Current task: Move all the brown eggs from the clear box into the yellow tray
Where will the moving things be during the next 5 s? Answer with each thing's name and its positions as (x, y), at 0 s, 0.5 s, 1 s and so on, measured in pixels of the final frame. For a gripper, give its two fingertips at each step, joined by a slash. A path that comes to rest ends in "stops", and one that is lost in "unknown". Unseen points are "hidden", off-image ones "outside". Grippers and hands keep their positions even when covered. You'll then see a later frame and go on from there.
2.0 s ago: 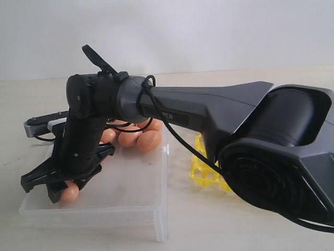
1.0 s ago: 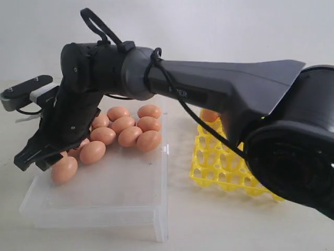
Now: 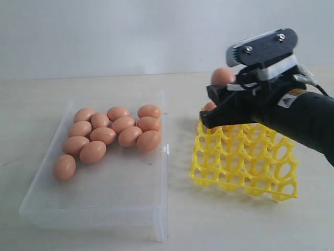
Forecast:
brown egg: (223, 78) (273, 76) (261, 94) (277, 89) (267, 101) (261, 99) (261, 103) (259, 105) (256, 109) (253, 113) (252, 115)
robot's right gripper: (205, 92)/(230, 82) (258, 83)/(284, 80) (249, 100)/(272, 97) (264, 94)/(287, 93) (256, 106)/(278, 104) (250, 103)/(271, 101) (249, 107)/(271, 104) (248, 110)/(270, 108) (242, 113)/(263, 109) (242, 115)/(265, 112) (248, 87)/(272, 85)

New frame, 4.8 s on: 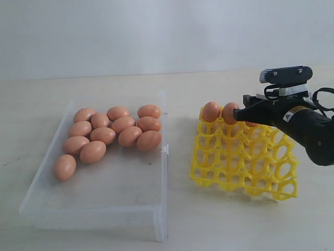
robot's right gripper: (245, 100)/(268, 96) (243, 63)/(266, 65) (127, 66)/(127, 66) (113, 78)/(113, 78) (128, 106)/(128, 106) (117, 91)/(117, 91) (118, 82)/(118, 82) (115, 66)/(115, 66) (125, 60)/(126, 60) (139, 73)/(139, 73) (119, 112)/(120, 111)

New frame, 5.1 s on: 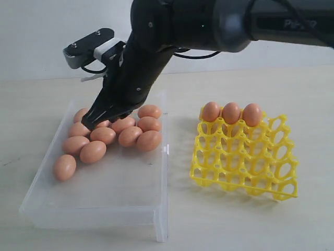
brown egg: (65, 167) (65, 167) (68, 168) (66, 168) (65, 168) (65, 168) (67, 169) (69, 169) (71, 167) (99, 146) (142, 113)
brown egg: (93, 152) (93, 152) (91, 152) (91, 152) (91, 152) (91, 151) (94, 151) (101, 152) stops
robot's right gripper: (109, 119)/(116, 114) (80, 151)/(97, 138) (80, 160)/(97, 148) (67, 151)/(86, 139) (46, 164)/(73, 150) (50, 175)/(77, 162) (55, 181)/(81, 169) (54, 179)/(80, 167) (59, 171)/(81, 160) (55, 161)/(76, 147) (29, 148)/(53, 130)

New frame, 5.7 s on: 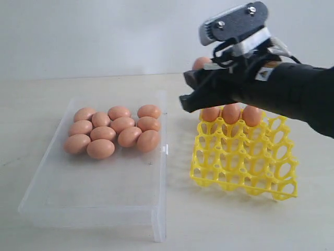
brown egg: (202, 67) (240, 79) (278, 92) (282, 98) (283, 103) (280, 108) (277, 113) (275, 118) stops
robot's right gripper: (183, 78)/(208, 65) (260, 84)/(287, 79) (262, 91)/(288, 89) (273, 91)/(298, 89) (268, 108)/(293, 106) (266, 106)/(290, 104) (265, 110)/(289, 108) (264, 110)/(290, 108) (266, 100)/(292, 98) (280, 48)/(309, 51) (167, 97)/(170, 97)

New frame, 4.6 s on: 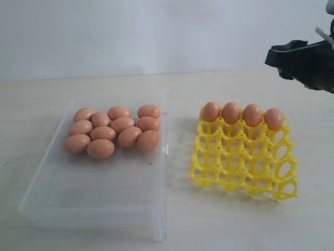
robot's right gripper: (268, 51)/(293, 55) (154, 102)/(155, 102) (102, 101)/(102, 101) (84, 105)/(84, 105) (72, 87)/(72, 87) (82, 87)/(82, 87) (104, 75)/(105, 75) (91, 115)/(91, 114) (92, 131)/(106, 118) (87, 147)/(106, 131) (83, 152)/(102, 136)

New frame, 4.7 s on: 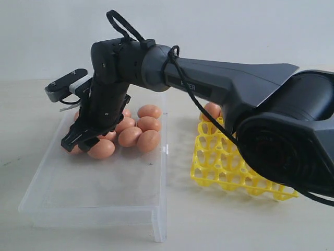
brown egg: (101, 149) (97, 153) (77, 127) (57, 100) hidden hidden hidden (125, 47) (212, 81) hidden hidden
robot's right gripper: (84, 148)/(103, 132) (84, 157)/(103, 141) (86, 162)/(103, 148) (37, 104)/(59, 90) outside outside (20, 18)/(49, 5) (132, 71)/(159, 56) (220, 88)/(245, 81) (199, 113)/(220, 106) (209, 109)/(230, 104)

